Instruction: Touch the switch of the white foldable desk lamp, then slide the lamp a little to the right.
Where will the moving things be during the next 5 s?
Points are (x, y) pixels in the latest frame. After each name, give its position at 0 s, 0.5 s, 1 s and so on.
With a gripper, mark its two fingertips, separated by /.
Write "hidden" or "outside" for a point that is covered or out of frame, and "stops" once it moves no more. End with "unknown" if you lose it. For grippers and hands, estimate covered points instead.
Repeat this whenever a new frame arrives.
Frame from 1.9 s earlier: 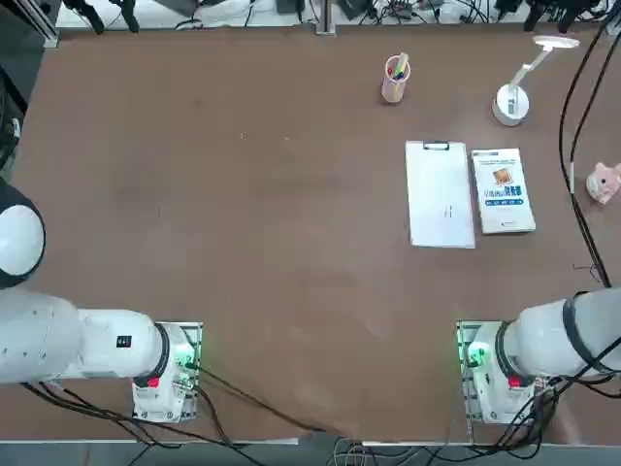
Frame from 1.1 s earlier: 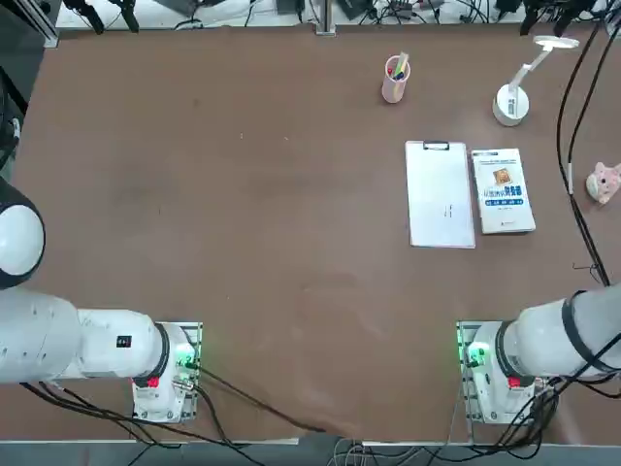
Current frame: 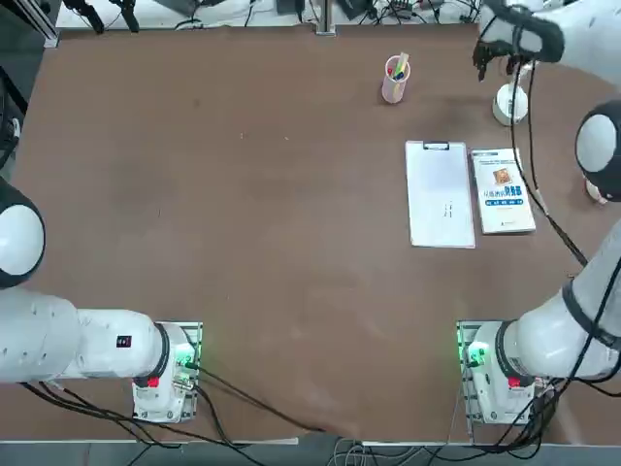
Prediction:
right gripper: (480, 80)/(509, 74) (475, 98)/(504, 92) (477, 106)/(506, 99) (480, 109)/(508, 104) stops

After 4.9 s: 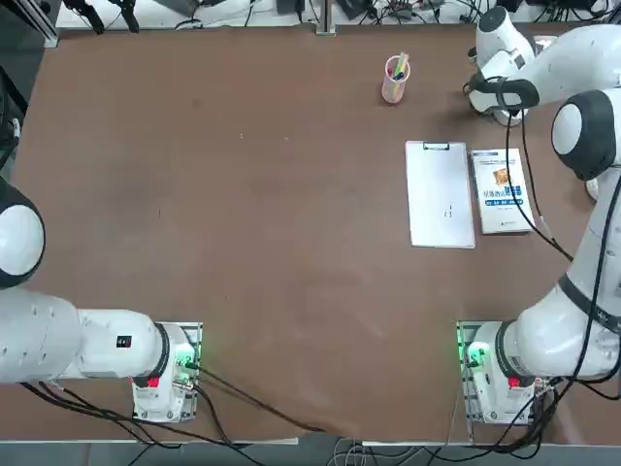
right gripper: (483, 109)/(510, 107) (483, 107)/(510, 105) (482, 104)/(509, 99) (479, 108)/(507, 101) (480, 109)/(508, 102) (479, 109)/(508, 102) (478, 109)/(507, 103) (478, 107)/(507, 101) (483, 100)/(510, 93) (487, 93)/(513, 85) (499, 88)/(522, 79)

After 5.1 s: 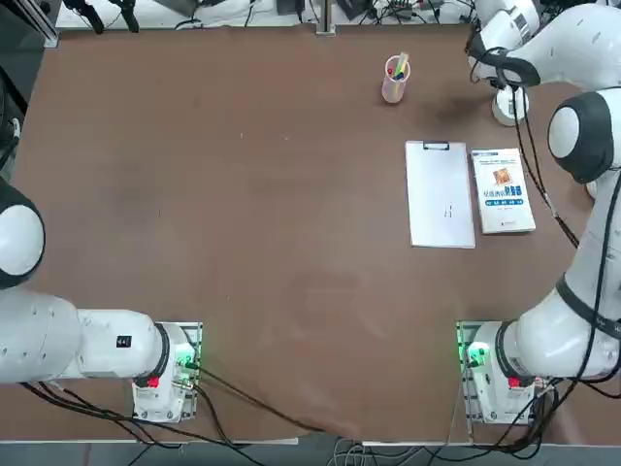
white foldable desk lamp: (524, 84) (524, 84) (524, 84) (524, 84) (524, 84) (528, 87) (531, 89) (541, 99) (549, 109) stops
right gripper: (503, 87)/(525, 78) (510, 85)/(532, 75) (515, 83)/(535, 74) (518, 79)/(534, 74) (521, 75)/(528, 73) (525, 77)/(530, 76) (530, 80)/(536, 79) (543, 89)/(549, 87) (555, 99)/(561, 97) (555, 103)/(561, 100) (555, 107)/(561, 104)

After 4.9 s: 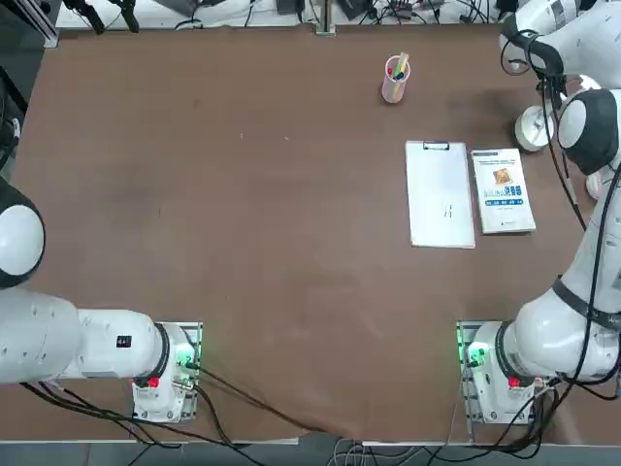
right gripper: (555, 106)/(561, 103) (554, 109)/(560, 106) (551, 110)/(562, 103) (545, 102)/(565, 85) (530, 78)/(557, 65) (517, 48)/(551, 39) (522, 37)/(558, 24) (528, 41)/(566, 29) (534, 49)/(573, 38) (532, 44)/(570, 39) (531, 36)/(569, 36)

